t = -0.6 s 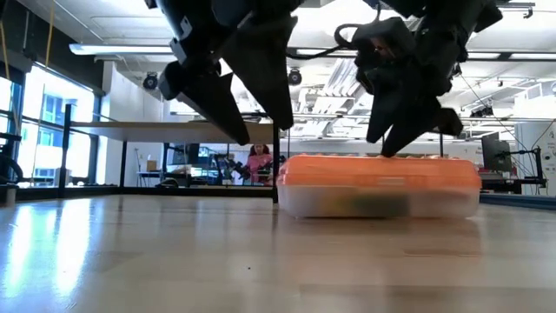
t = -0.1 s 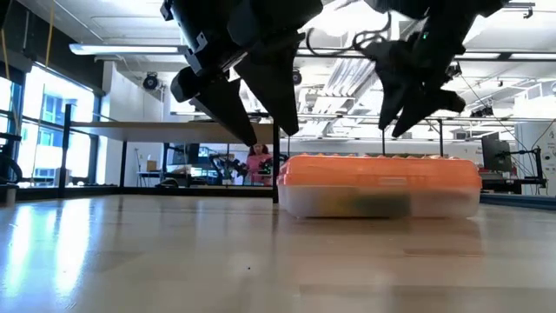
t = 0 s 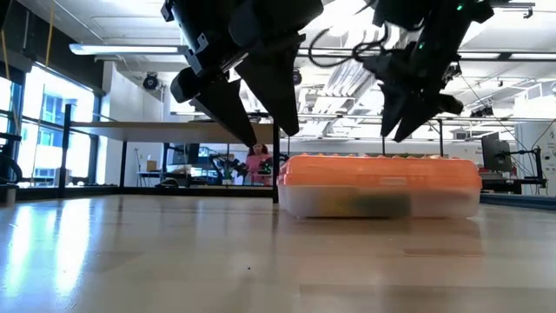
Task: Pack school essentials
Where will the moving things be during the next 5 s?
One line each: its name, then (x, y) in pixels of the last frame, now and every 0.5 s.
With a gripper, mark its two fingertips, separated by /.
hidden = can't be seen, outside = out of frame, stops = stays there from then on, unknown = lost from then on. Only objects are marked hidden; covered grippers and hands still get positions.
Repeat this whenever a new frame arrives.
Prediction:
robot's left gripper: (257, 144)/(295, 136) (253, 147)/(292, 140) (254, 149)/(293, 142) (266, 131)/(302, 114) (294, 15)/outside outside outside outside (126, 41)/outside (120, 71)/(82, 24) (119, 74)/(82, 27)
robot's right gripper: (383, 135)/(395, 140) (389, 173)/(400, 176) (400, 176)/(412, 179) (397, 157)/(407, 161) (381, 101)/(388, 108) (361, 48)/(366, 59) (350, 17)/(355, 31) (348, 4)/(353, 19) (348, 3)/(353, 18) outside outside

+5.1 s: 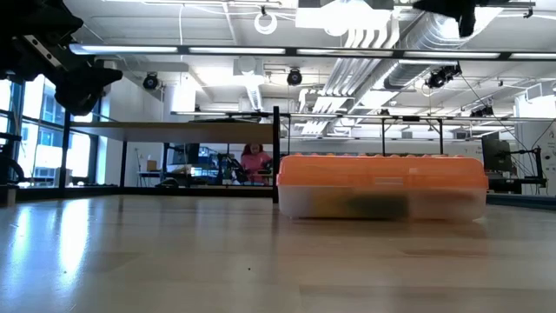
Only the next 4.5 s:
robot's right gripper: outside/(412, 0) (422, 24)/(418, 39) (439, 38)/(431, 53) (440, 68)/(432, 83) stops

